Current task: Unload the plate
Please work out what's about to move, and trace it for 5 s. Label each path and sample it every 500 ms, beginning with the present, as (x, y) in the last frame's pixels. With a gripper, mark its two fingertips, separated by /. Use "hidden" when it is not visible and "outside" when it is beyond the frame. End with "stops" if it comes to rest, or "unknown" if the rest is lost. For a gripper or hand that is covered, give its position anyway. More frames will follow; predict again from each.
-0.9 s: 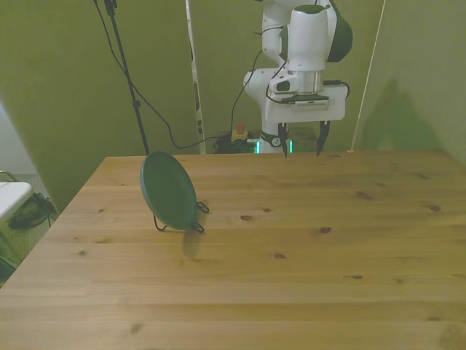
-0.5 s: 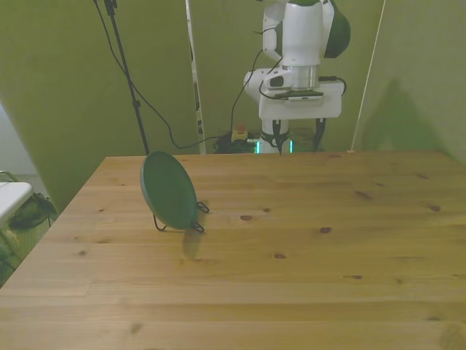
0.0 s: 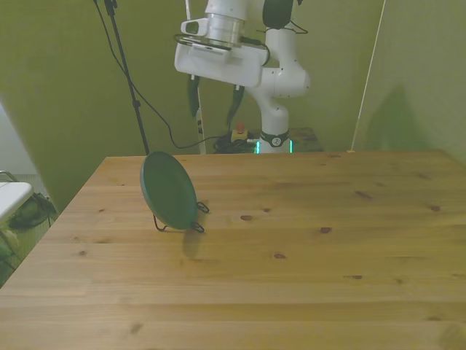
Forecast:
green plate: (169, 190) (169, 190) (169, 190) (169, 190) (169, 191) (168, 192) (168, 192) (170, 184) (252, 185) (290, 221) (293, 231)
gripper: (189, 114)/(219, 122) (180, 124)/(211, 136) (142, 131)/(172, 147) (134, 143)/(163, 159) (131, 147)/(160, 164) (140, 157)/(156, 166) (146, 161)/(151, 164) (147, 155)/(147, 155) (214, 147)/(214, 147) (261, 209)/(261, 209) (254, 221)/(254, 221)

